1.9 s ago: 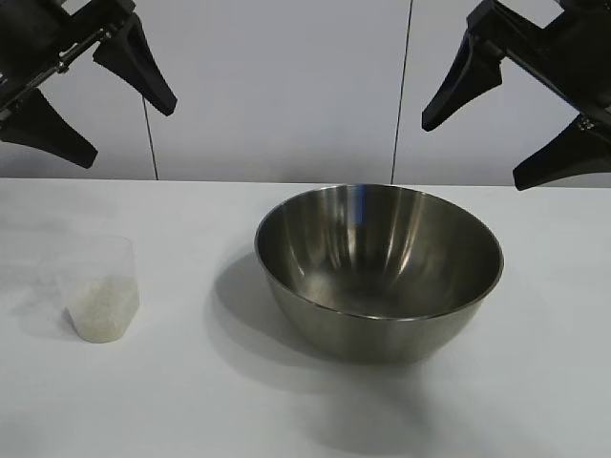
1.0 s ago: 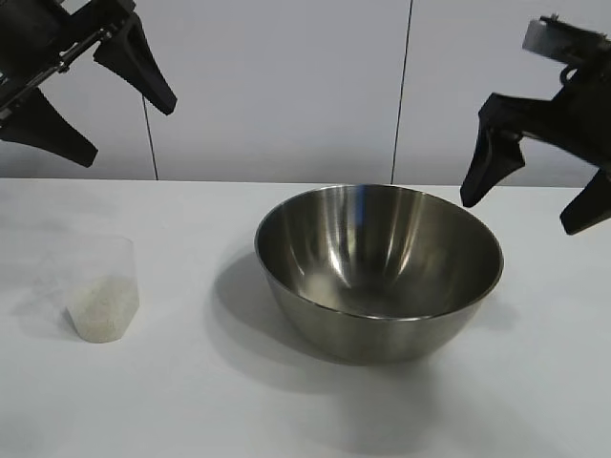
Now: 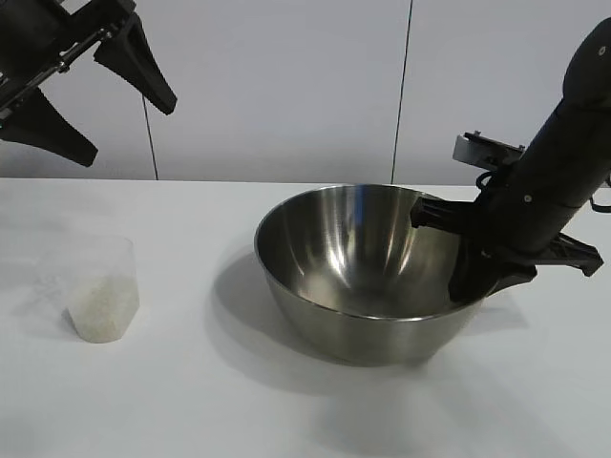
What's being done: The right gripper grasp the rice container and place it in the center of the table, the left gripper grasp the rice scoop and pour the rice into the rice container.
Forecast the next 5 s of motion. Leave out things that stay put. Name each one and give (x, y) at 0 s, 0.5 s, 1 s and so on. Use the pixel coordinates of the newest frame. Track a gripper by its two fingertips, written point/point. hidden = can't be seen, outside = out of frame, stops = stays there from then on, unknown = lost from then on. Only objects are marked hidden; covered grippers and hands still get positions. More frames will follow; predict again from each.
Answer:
stainless steel bowl: (379, 274) (370, 249) (340, 249) (322, 277) (319, 289) (325, 291) (339, 295) (347, 297) stops
right gripper: (456, 298)/(476, 298) (454, 271)/(475, 277) (423, 272)/(445, 278) (406, 291)/(429, 295) (402, 301)/(426, 304) (405, 306)/(431, 308) (391, 300)/(452, 302) (372, 230)/(457, 240) (449, 151)/(540, 149) (590, 135)/(603, 140) outside

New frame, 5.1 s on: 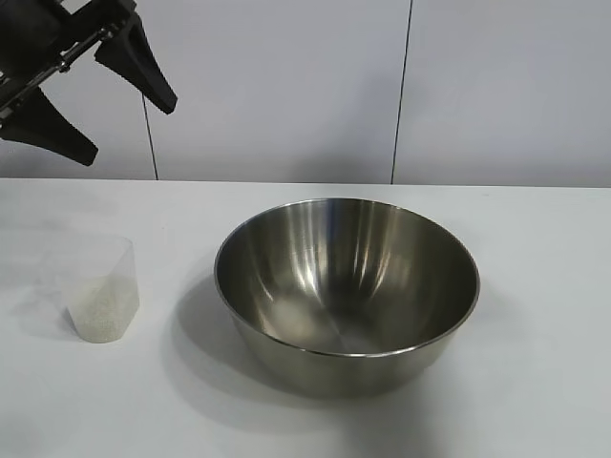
left gripper: (171, 111)/(92, 162) (171, 111)/(92, 162) (171, 110)/(92, 162) (171, 110)/(92, 162) (171, 110)/(92, 161) (171, 110)/(92, 161) (171, 110)/(92, 161) (171, 101)/(93, 150) (180, 90)/(103, 144) outside (57, 91)/(37, 110)

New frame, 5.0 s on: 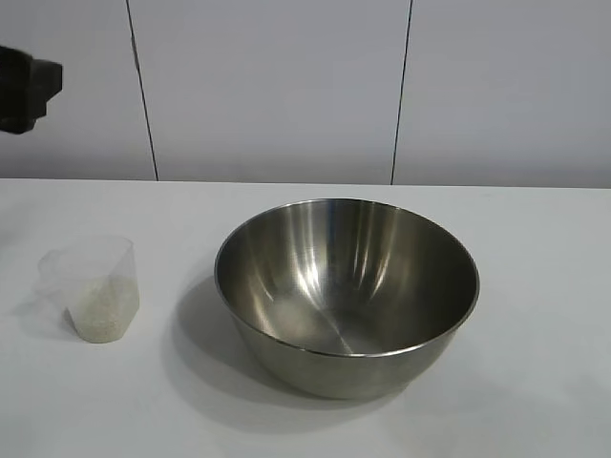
clear plastic measuring cup: (95, 286) (95, 286) (95, 286) (99, 286) (101, 285) (107, 284) (110, 283) (115, 281) (118, 279) (113, 279) (107, 279)
left gripper: (59, 78)/(40, 97) (29, 232)/(0, 253) (42, 308)/(12, 329) (59, 317)/(39, 336) (71, 310)/(62, 325) (69, 290)/(56, 305) (73, 288)/(58, 303) (77, 274)/(67, 290) (79, 262)/(77, 279) (77, 260)/(82, 286) (74, 258)/(87, 293)

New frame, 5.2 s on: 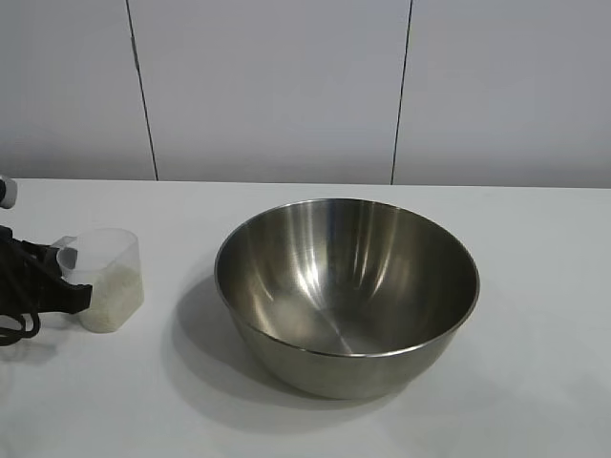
clear plastic measuring cup: (104, 279) (125, 212) (182, 123) (289, 112) (328, 154) (336, 217) (337, 204) (329, 187) (320, 165) (322, 158) (324, 151)
left gripper: (74, 258)/(89, 297) (97, 184)/(108, 226) (157, 88)/(159, 140) (282, 69)/(249, 143) (347, 102)/(262, 188) (364, 155)/(269, 221) (376, 151)/(330, 146) (387, 159)/(421, 69) (379, 168)/(420, 115) (375, 174)/(415, 138) (372, 179)/(411, 161)

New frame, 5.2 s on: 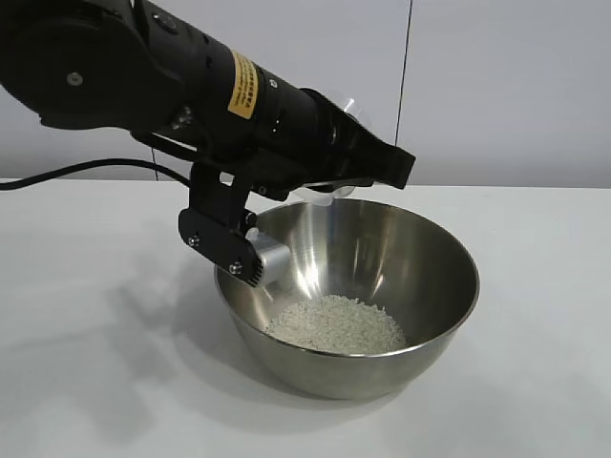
clear plastic measuring cup: (325, 147) (332, 156) (346, 175) (414, 163) (446, 127) (312, 74) (228, 82) (209, 96) (208, 100) (183, 124) (123, 146)
left gripper: (370, 181)/(409, 172) (381, 171)/(416, 129) (401, 150)/(430, 49) (441, 97)/(330, 207) (426, 65)/(398, 174) (289, 40)/(312, 72) (200, 51)/(239, 64) (175, 62)/(215, 78) (172, 65)/(211, 81) (144, 90)/(182, 110) (81, 129)/(110, 159)

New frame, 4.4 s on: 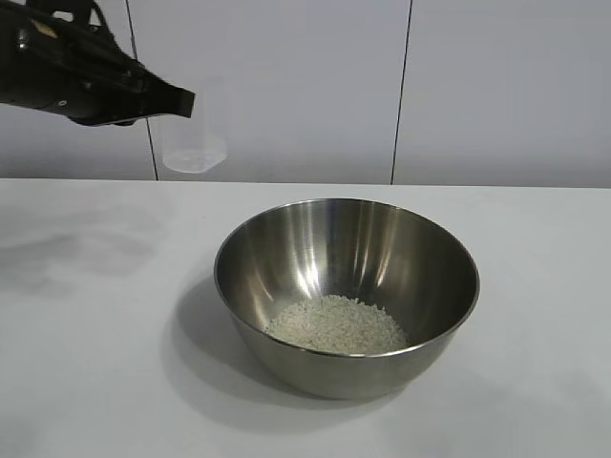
clear plastic measuring cup: (191, 122) (126, 138) (123, 229) (128, 272) (144, 280) (150, 281) stops
left gripper: (153, 86)/(192, 104) (83, 121)/(112, 150) (90, 209)/(117, 236) (98, 251)/(123, 278) (108, 278)/(115, 306) (102, 304)/(78, 326) (73, 207)/(57, 222) (50, 129)/(40, 138) outside outside outside

